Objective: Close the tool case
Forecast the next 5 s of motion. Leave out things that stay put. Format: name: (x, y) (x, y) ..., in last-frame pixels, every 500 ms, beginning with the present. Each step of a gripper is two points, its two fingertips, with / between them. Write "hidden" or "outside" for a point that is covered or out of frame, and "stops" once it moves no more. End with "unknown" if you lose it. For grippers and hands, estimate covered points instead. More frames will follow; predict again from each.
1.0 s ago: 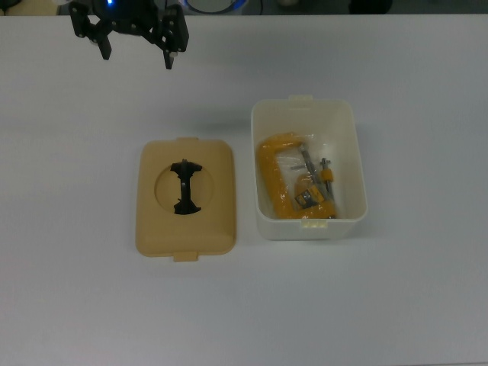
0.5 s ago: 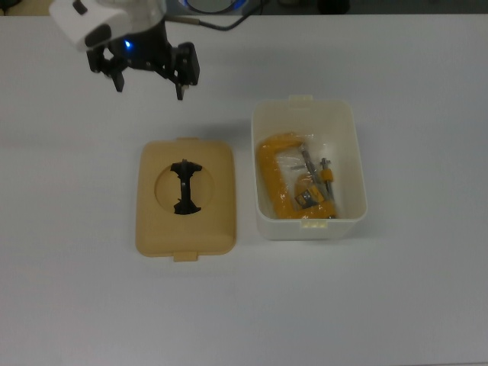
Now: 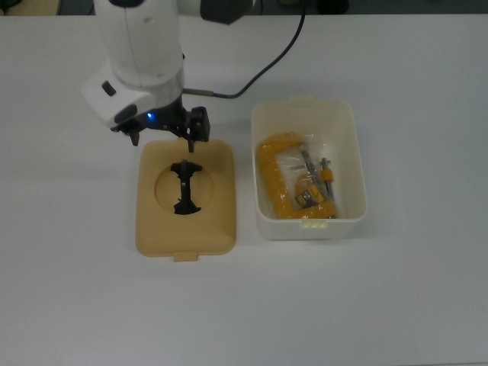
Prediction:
tan case lid with black handle: (186, 198) (186, 198) (186, 198) (186, 198) (183, 195) (152, 157) (170, 148) (229, 148) (275, 145) (292, 146) (298, 149)
gripper: (138, 140)/(189, 146) (156, 170)/(204, 177) (163, 180)/(208, 188) (179, 184)/(199, 188) (183, 185)/(189, 186) (146, 136)/(152, 137) (163, 125)/(170, 126) (226, 125)/(232, 126) (282, 123)/(289, 124) (295, 127)/(301, 128) (303, 129)/(309, 130)

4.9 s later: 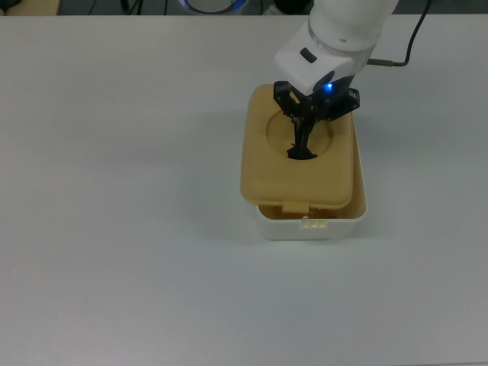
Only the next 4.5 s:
tan case lid with black handle: (297, 148) (300, 151) (304, 156) stops
gripper: (301, 128)/(307, 129) (304, 133)/(310, 133) (308, 144)/(314, 144) (295, 154)/(320, 156) (282, 137)/(334, 141) (250, 74)/(306, 79) (191, 62)/(249, 66) (146, 45)/(206, 50) (115, 37)/(176, 45) (126, 38)/(187, 45)

